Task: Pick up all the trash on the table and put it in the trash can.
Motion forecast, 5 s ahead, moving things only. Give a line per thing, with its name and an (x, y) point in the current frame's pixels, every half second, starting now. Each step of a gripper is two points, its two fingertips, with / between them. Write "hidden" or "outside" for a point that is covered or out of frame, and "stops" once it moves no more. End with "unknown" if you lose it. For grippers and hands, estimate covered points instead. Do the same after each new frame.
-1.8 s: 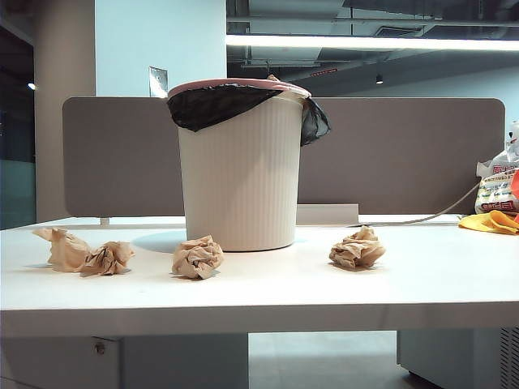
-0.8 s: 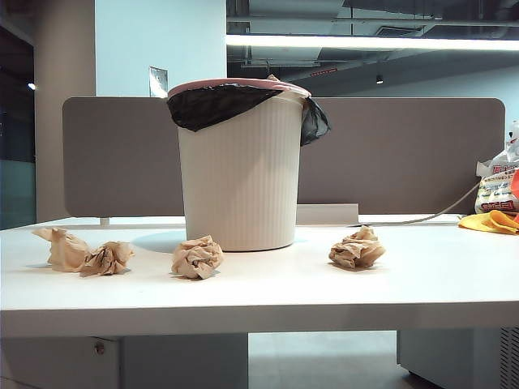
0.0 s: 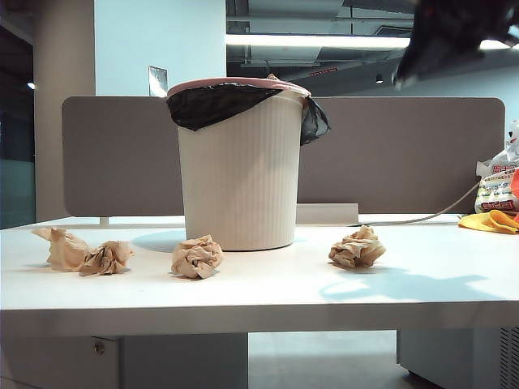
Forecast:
crumpled brown paper ball: (358, 248) (358, 248) (358, 248) (365, 250) hidden hidden (253, 51) (245, 81) (244, 85) (245, 87) hidden
robot's left gripper: outside (153, 19)/(179, 5) (163, 78)/(223, 51) (156, 89)/(214, 66) (160, 51)/(218, 24) outside outside outside outside outside outside
robot's right gripper: (393, 78)/(396, 79) (373, 191)/(377, 191) (316, 210)/(362, 209) (335, 262)/(378, 256) (333, 109)/(335, 109) outside (241, 71)/(243, 72) (226, 60)/(263, 69) outside outside/(224, 22) (148, 173)/(208, 183)

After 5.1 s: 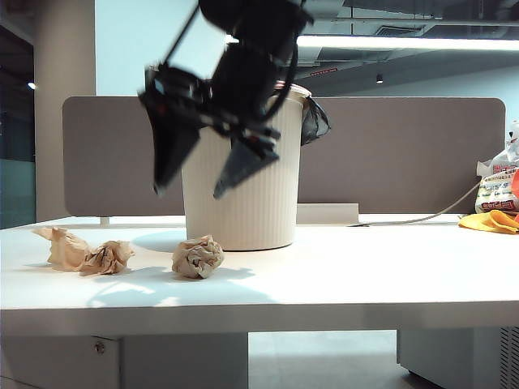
crumpled brown paper ball: (197, 258) (198, 258) (196, 218) hidden (265, 38) (252, 58) (242, 75) stops
elongated crumpled brown paper: (84, 252) (84, 252) (84, 252) (84, 252) (84, 252) (84, 252) (84, 252) (84, 252) (84, 252) (84, 251) (103, 192)
robot's right gripper: (153, 190)/(213, 196) (168, 259)/(222, 250) (198, 234)/(202, 234) outside (261, 42)/(265, 43) (233, 51)/(273, 62) outside (86, 57)/(142, 80) (69, 207)/(126, 211) (85, 261)/(136, 255) (115, 225)/(118, 225)

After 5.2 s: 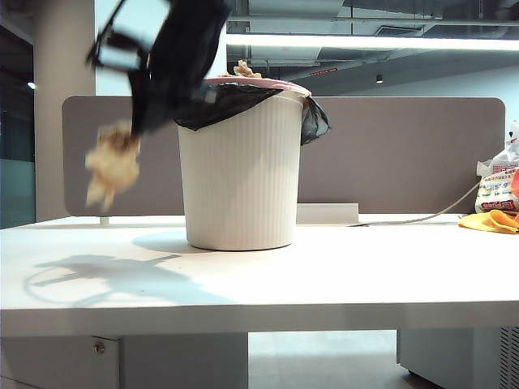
elongated crumpled brown paper: (113, 164) (167, 35) (248, 39) (253, 75) stops
robot's left gripper: outside outside outside outside outside outside outside (14, 72)/(17, 70) (11, 226)/(14, 225) (8, 235)/(12, 233) outside
robot's right gripper: (134, 139)/(137, 139) outside (274, 26)/(276, 26) (244, 34)/(284, 43) outside outside outside (473, 30)/(476, 32) (489, 184)/(492, 185) (503, 215)/(507, 216) outside

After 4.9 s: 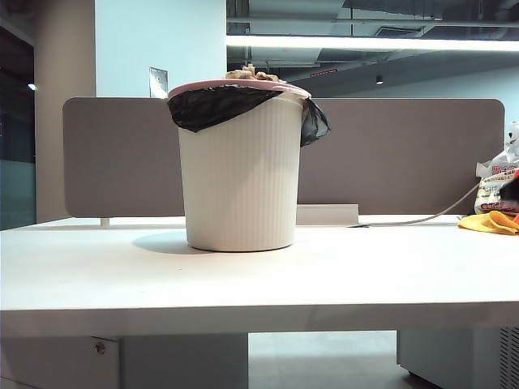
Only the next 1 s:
robot's right gripper: (512, 192)/(516, 193) outside outside

